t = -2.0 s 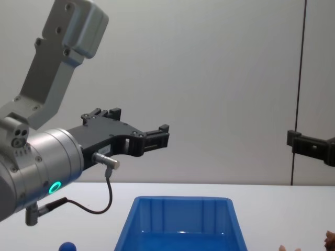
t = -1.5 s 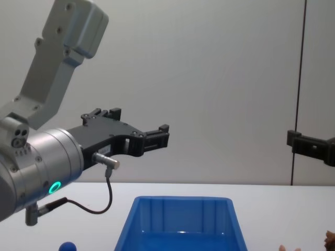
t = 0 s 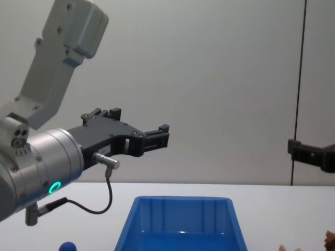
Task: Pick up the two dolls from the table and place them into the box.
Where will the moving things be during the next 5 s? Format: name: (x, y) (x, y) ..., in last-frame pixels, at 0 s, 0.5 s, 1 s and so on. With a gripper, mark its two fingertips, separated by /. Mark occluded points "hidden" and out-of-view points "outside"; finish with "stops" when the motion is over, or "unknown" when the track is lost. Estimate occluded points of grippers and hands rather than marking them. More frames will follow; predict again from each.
brown toy lion: (330, 243) (330, 243) (330, 243) (330, 243) (330, 243) (329, 242) (317, 223) (302, 198) (265, 183) (217, 196) (180, 234)
robot's right gripper: (289, 149)/outside (296, 178)/outside (310, 213)/outside (316, 244)/outside outside outside (326, 247)/outside (300, 204)/(318, 200) (253, 189)/(270, 184) (198, 193)/(213, 187) (167, 210)/(194, 199)

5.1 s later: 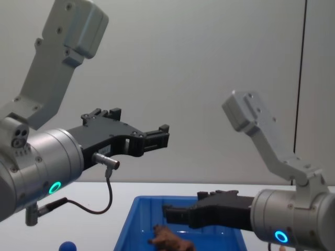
pink toy pig: (289, 249) (289, 249) (289, 249) (289, 249) hidden (289, 249) (289, 249) (286, 249) (274, 227) (262, 205) (216, 203)
robot's right gripper: (166, 213)/(197, 200) (185, 212)/(224, 197) (219, 205)/(262, 193) (249, 225)/(296, 215) outside/(309, 243) outside outside outside outside/(297, 249) (248, 207)/(266, 204) (198, 197)/(214, 194)

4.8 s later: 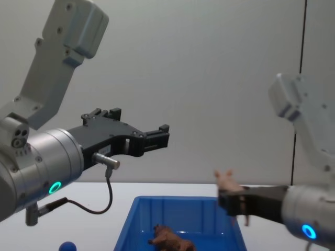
pink toy pig: (232, 195) (193, 215) (173, 241) (173, 246) stops
robot's left gripper: (117, 113)/(161, 128) (117, 113)/(161, 128) (117, 113)/(161, 128) (117, 113)/(161, 128) (116, 114)/(161, 129) (100, 130)/(145, 143) (73, 166)/(117, 176) (48, 204)/(92, 212) (39, 228)/(82, 234) (48, 243)/(82, 247) (58, 249)/(73, 250)
robot's right gripper: (221, 197)/(237, 194) (179, 201)/(197, 198) (175, 205)/(211, 198) (224, 197)/(267, 191) (259, 196)/(304, 191) (270, 196)/(316, 191) (273, 196)/(320, 191) stops

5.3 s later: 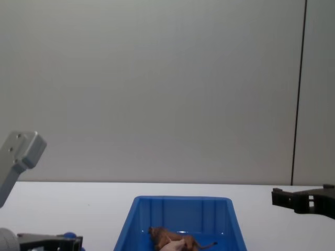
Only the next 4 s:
blue rubber duck: (71, 244) (88, 212) (121, 186) (155, 177) (175, 175) (181, 175) (182, 175) hidden (208, 246)
robot's left gripper: (64, 239)/(76, 240) (86, 198)/(94, 200) (119, 172)/(124, 173) (158, 164)/(162, 165) (175, 163)/(179, 164) (180, 162)/(183, 163) (180, 162)/(188, 164) (175, 159)/(199, 165) (170, 159)/(204, 167)

